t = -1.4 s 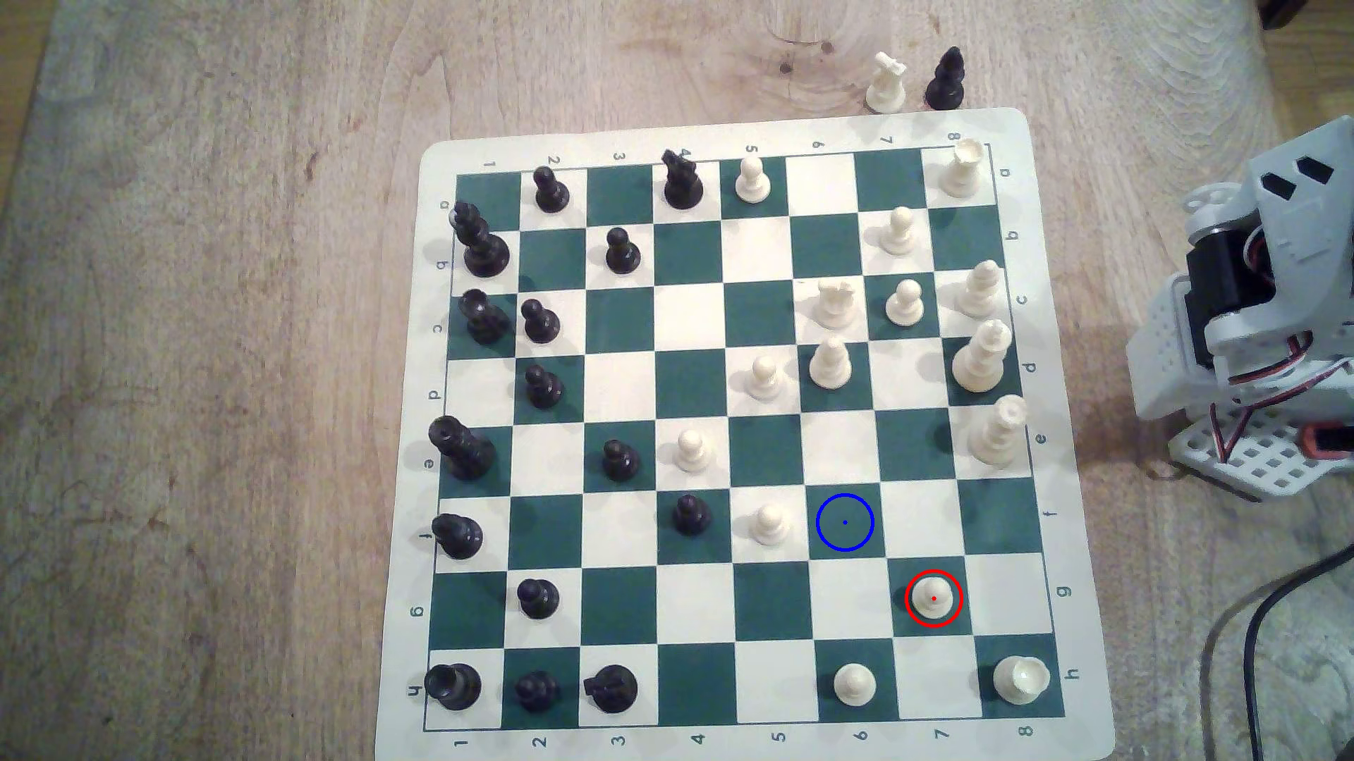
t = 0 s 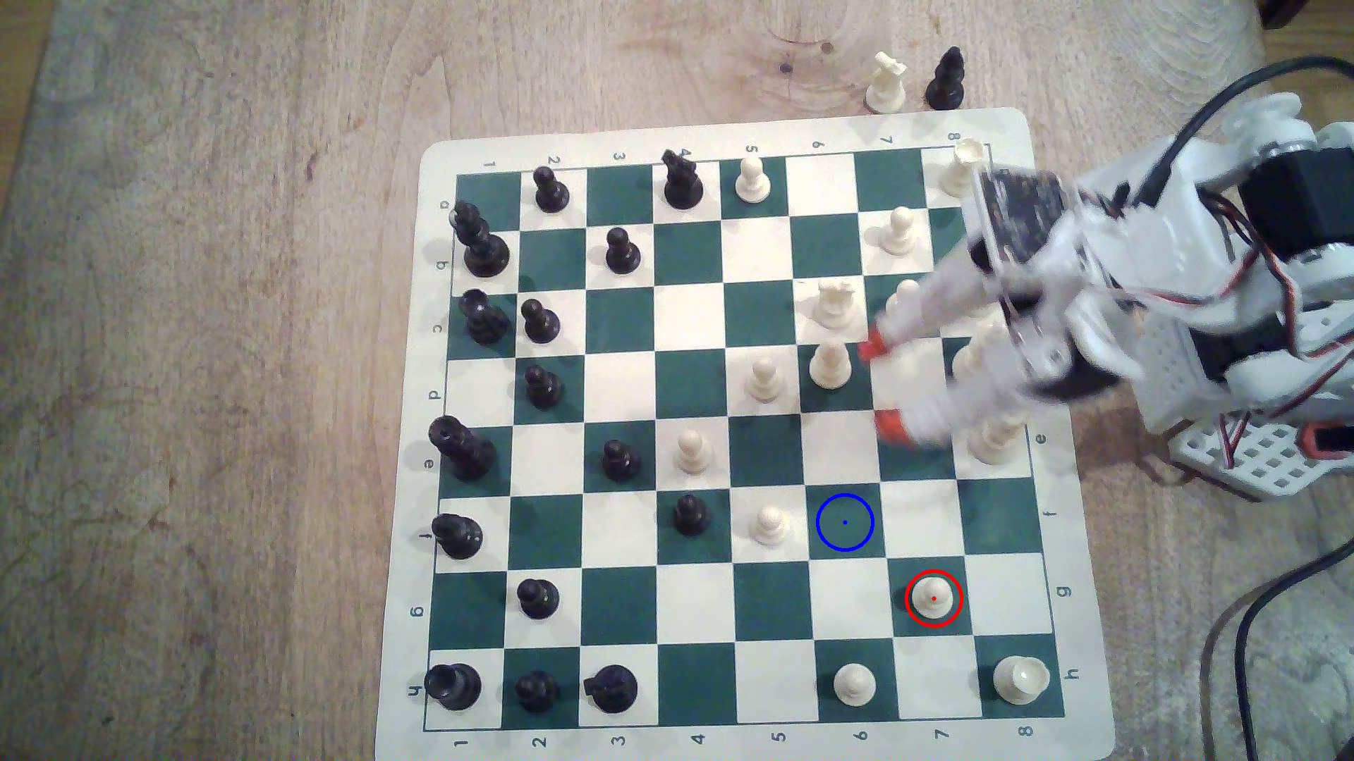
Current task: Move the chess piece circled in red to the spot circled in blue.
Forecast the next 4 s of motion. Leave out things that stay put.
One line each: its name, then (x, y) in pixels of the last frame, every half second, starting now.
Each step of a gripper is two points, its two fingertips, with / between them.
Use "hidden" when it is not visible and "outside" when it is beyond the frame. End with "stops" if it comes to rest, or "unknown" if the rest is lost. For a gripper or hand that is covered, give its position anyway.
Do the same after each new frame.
white chess piece: (933, 598) (933, 598) (933, 598) hidden hidden hidden hidden hidden (844, 518)
gripper: (868, 369)/(878, 406) (936, 509)/(968, 557) (947, 559)/(974, 596) (942, 579)/(965, 610) (927, 589)/(949, 619) (934, 595)/(942, 606) (915, 598)/(922, 610) (854, 535)/(859, 547) (845, 510)/(850, 522)

